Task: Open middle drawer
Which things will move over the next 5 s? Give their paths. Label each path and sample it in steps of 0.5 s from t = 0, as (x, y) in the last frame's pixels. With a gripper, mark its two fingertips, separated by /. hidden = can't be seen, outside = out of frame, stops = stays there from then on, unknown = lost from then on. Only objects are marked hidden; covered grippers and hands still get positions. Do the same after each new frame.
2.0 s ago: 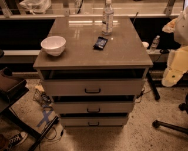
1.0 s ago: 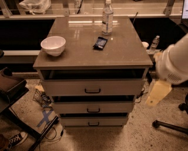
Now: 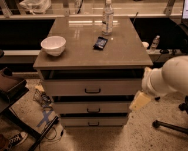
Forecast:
robot gripper: (145, 68)/(131, 109) (141, 77)/(127, 114) (137, 89)/(124, 122) (132, 92)/(121, 123) (131, 94)/(120, 124) (125, 98)/(118, 128) (120, 98)/(115, 127) (117, 97)/(114, 124) (116, 99)/(114, 118) (120, 106)/(119, 114) (123, 108)/(123, 113)

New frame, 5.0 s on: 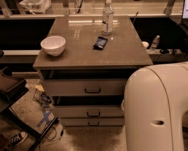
gray drawer with black handle: (93, 108) (93, 109) (93, 111) stops
robot gripper: (123, 108)/(123, 113) (124, 111)/(124, 116) (126, 113)/(125, 119) (126, 114)/(126, 120) (127, 114)/(126, 120) (127, 114)/(126, 120) (127, 114)/(126, 120) (127, 114)/(126, 120) (127, 109)/(126, 126) (128, 105)/(126, 130) (127, 110)/(126, 125)

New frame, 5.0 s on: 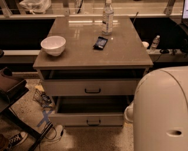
gray drawer with black handle: (93, 112) (93, 115) (93, 115) (93, 117) (93, 120) (93, 122) stops
robot gripper: (127, 110)/(126, 125) (129, 119)/(128, 127) (129, 122)/(129, 128) (131, 126)/(130, 132) (132, 132)/(132, 138) (133, 136)/(133, 142) (133, 136)/(133, 142) (133, 133)/(132, 144) (133, 124)/(131, 150) (133, 120)/(132, 150) (127, 118)/(126, 138)

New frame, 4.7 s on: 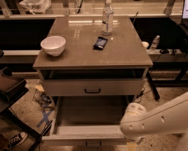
gray drawer with black handle: (93, 122) (93, 122) (93, 122) (93, 122) (93, 122) (93, 122) (93, 122) (93, 122) (93, 125) (93, 126) (93, 128)
robot gripper: (132, 119)/(131, 150) (124, 117)/(124, 132) (122, 113)/(122, 120) (122, 110)/(122, 114) (120, 111)/(120, 115) (118, 116)/(117, 120) (115, 122)/(114, 125) (116, 129)/(115, 133) (118, 136)/(117, 139) (120, 139)/(119, 142) (121, 142)/(121, 145)

